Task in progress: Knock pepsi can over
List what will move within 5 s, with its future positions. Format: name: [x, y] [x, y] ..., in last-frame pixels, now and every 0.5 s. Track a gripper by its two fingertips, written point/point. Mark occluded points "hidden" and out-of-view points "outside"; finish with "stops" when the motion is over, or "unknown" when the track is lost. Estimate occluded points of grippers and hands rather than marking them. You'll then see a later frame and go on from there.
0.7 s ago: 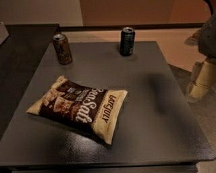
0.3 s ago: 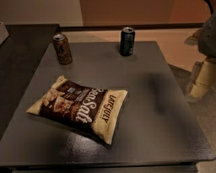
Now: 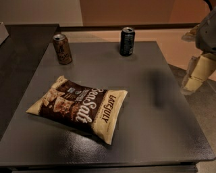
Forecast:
robot gripper: [185, 92]/[184, 38] [173, 80]/[176, 33] [161, 69]/[169, 30] [150, 59]/[162, 27] [140, 53]/[153, 26] [131, 48]/[145, 25] [127, 45]/[141, 25] [124, 44]/[138, 26] [123, 43]/[132, 30] [123, 41]/[129, 32] [125, 42]/[129, 33]

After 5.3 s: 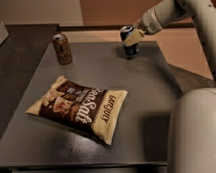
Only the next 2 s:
dark blue pepsi can: [130, 41] [133, 44] [132, 47] [130, 52] [127, 57]
robot gripper: [125, 44]/[129, 34] [128, 48]/[130, 37] [129, 53]/[129, 42] [128, 59]/[127, 46] [125, 64]/[125, 51]

